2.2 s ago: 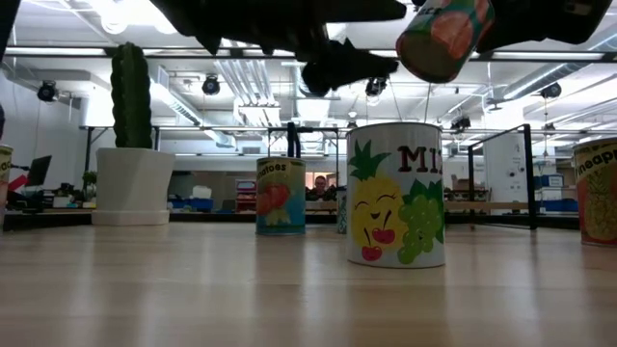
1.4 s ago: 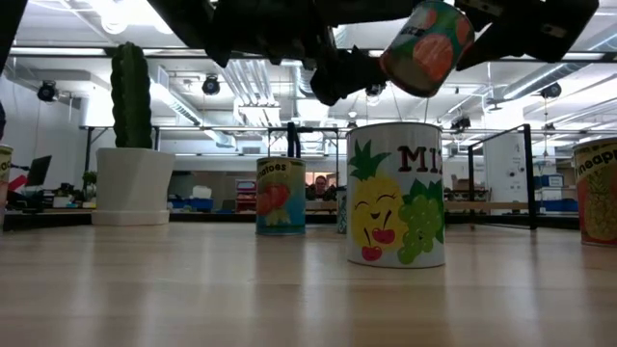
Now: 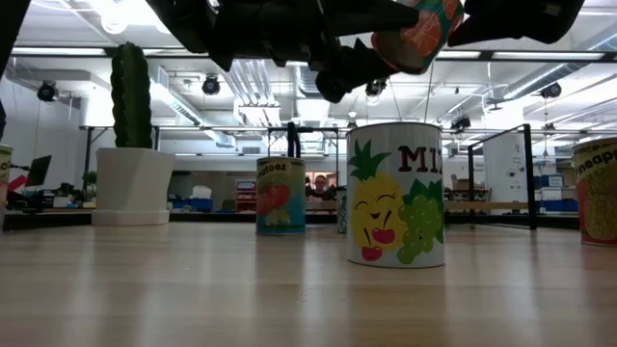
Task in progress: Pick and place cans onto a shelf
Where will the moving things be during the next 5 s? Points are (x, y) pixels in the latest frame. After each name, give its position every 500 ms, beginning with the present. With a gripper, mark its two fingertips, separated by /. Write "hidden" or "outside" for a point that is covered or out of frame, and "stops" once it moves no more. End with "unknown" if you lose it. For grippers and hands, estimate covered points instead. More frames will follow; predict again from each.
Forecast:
oranges can: (418, 28) (389, 15) (360, 2) (338, 2) (325, 2) (325, 2) (325, 1) (327, 0) (336, 8) (359, 52) (339, 131)
robot's left gripper: (411, 58)/(414, 19) (404, 17)/outside outside outside outside outside outside outside outside outside outside
robot's right gripper: (445, 36)/(399, 18) outside outside outside outside outside outside outside outside (364, 49)/(362, 58) (342, 130)/(341, 136)

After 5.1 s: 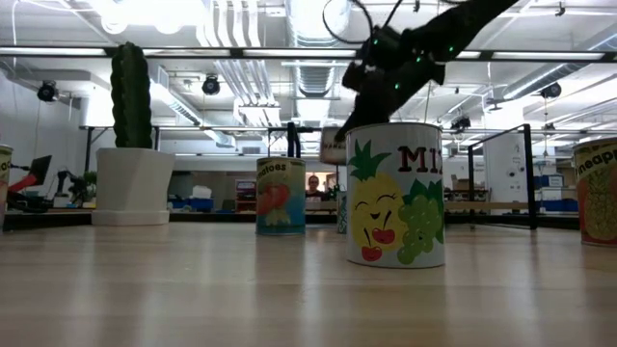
oranges can: (335, 147) (327, 168) (332, 184) stops
robot's right gripper: (338, 141)/(337, 146) (330, 163)/(329, 165) (333, 168)/(333, 169) (336, 139)/(336, 143) (353, 160)/(352, 162) (345, 176)/(345, 176) (349, 178)/(349, 178) (351, 142)/(351, 142) (332, 110)/(331, 111) (297, 126)/(298, 127) (273, 131)/(287, 137)

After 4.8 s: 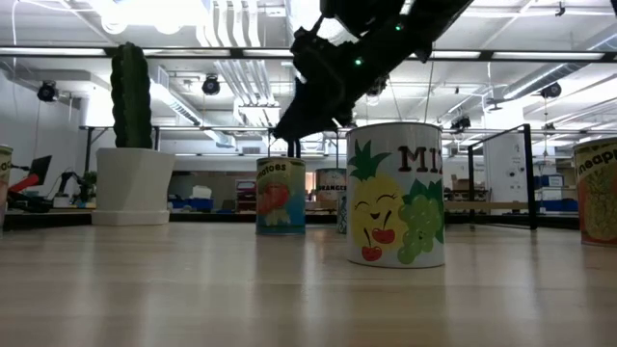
tomatoes can: (281, 196) (281, 196) (269, 198) (249, 201) (229, 204) (209, 207) (234, 139) (258, 71) hidden hidden hidden
robot's left gripper: outside outside outside outside (234, 78)/(240, 65) (208, 181)/(214, 192) (202, 206)/(207, 226) (230, 142)/(244, 157) outside outside outside
robot's right gripper: (278, 135)/(287, 139) (276, 146)/(292, 150) (280, 181)/(296, 180) (283, 165)/(297, 169) (338, 87)/(333, 104) (355, 61)/(347, 84) (359, 74)/(351, 95) (359, 68)/(349, 87) outside/(333, 15) outside outside

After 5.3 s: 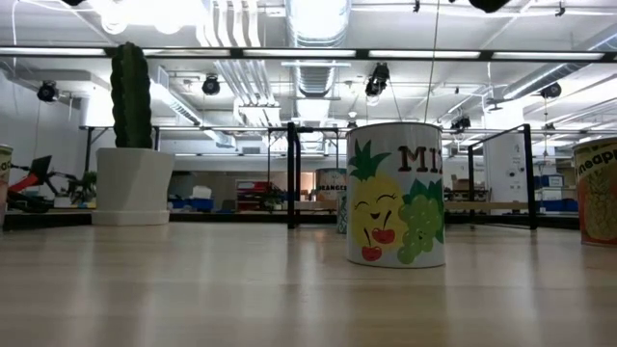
tomatoes can: hidden hidden hidden hidden hidden (381, 44) (406, 120) hidden hidden hidden hidden
robot's right gripper: outside outside outside outside outside (368, 45)/(373, 56) (387, 115)/(398, 123) (372, 148)/(388, 151) (369, 162)/(385, 164) (367, 161)/(387, 165) (377, 131)/(395, 140)

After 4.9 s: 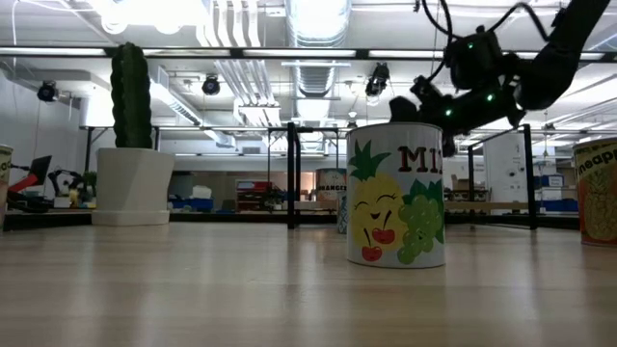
robot's right gripper: (373, 142)/(392, 149) (387, 81)/(399, 99) (392, 76)/(406, 91) (379, 128)/(380, 128) (386, 141)/(386, 141) (393, 145)/(393, 145) (398, 132)/(398, 132) (388, 149)/(388, 149) (392, 140)/(392, 140) (432, 134)/(432, 134) (425, 153)/(425, 153)

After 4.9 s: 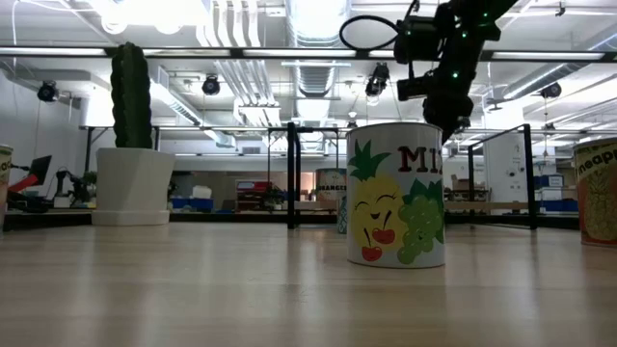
robot's right gripper: (429, 156)/(429, 156) (414, 149)/(414, 149) (400, 135)/(400, 135) (380, 137)/(380, 137) (388, 145)/(388, 145) (380, 140)/(380, 140) (420, 136)/(420, 136) (409, 145)/(409, 145) (394, 127)/(394, 127) (368, 137)/(368, 137) (373, 146)/(373, 146)

